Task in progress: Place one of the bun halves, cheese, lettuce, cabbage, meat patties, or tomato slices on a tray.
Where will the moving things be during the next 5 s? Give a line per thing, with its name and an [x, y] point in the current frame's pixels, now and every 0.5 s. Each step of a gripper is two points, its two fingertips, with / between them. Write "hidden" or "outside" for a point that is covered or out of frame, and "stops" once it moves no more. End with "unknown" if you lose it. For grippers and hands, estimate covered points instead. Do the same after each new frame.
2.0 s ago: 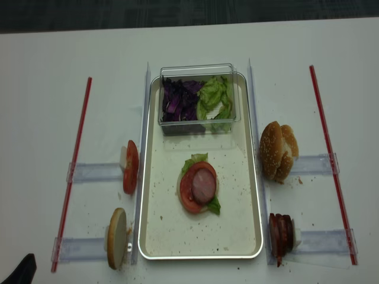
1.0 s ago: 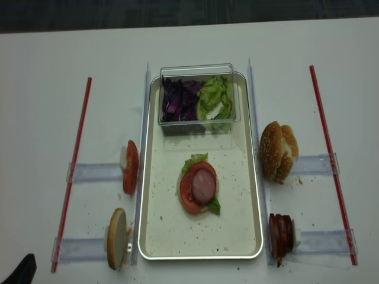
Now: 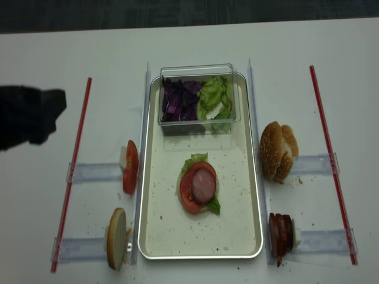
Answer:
robot's left gripper: [2, 91]/[40, 90] [48, 52]/[77, 48] [74, 50]/[98, 46] [75, 79]/[98, 78] [91, 81]/[114, 83] [121, 83]/[143, 88] [152, 88]/[173, 95] [178, 89]/[200, 98] [181, 83]/[202, 92] [183, 75]/[204, 84] [180, 92]/[199, 100]

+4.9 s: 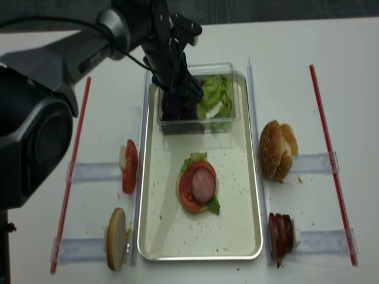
purple cabbage pieces: [179, 101] [179, 103] [179, 105] [180, 105] [180, 105] [180, 100] [180, 85] [182, 59] [179, 59] [186, 50] [192, 41]
robot's left gripper: [179, 91]/[199, 99] [181, 94]/[198, 101] [184, 97]/[196, 102] [187, 98]/[193, 100] [189, 98]/[189, 98] [188, 93]/[189, 93] [185, 75]/[186, 76] [188, 51]/[189, 51] [184, 50]/[185, 51] [186, 45]/[187, 46] [197, 28]/[199, 28]

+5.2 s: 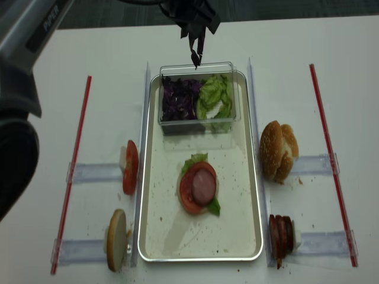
purple cabbage pieces: [195, 38] [201, 77] [207, 116] [207, 150] [203, 170] [200, 170] [200, 173] [201, 181] [200, 185] stops
robot's left gripper: [208, 25]/[209, 25] [213, 51]/[214, 51] [230, 94]/[231, 94] [234, 137]/[235, 138] [228, 149]/[229, 150] [218, 144]/[219, 144] [224, 156]/[225, 156] [222, 164]/[222, 165] [221, 171]/[222, 172] stops

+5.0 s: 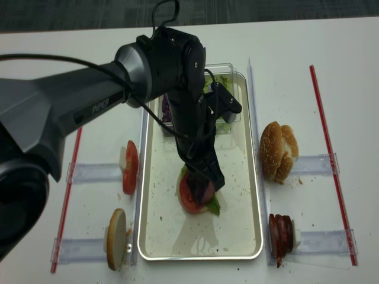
robot's left gripper: [219, 170]/[221, 171] [214, 166]/[219, 171] [212, 165]/[220, 173] [207, 159]/[226, 178] [202, 156]/[225, 179] [202, 156]/[225, 179] [209, 142]/[234, 164] [218, 120]/[245, 142] [176, 100]/[205, 115] [110, 82]/[140, 89] [55, 80]/[86, 83]

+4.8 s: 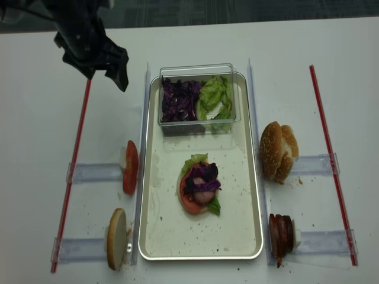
robot's left gripper: [70, 79]/[101, 84] [43, 81]/[75, 83] [41, 87]/[74, 87] [24, 106]/[62, 104] outside/[36, 154] outside/[30, 232] outside/[22, 259] outside/[7, 264] outside/[3, 263] stops

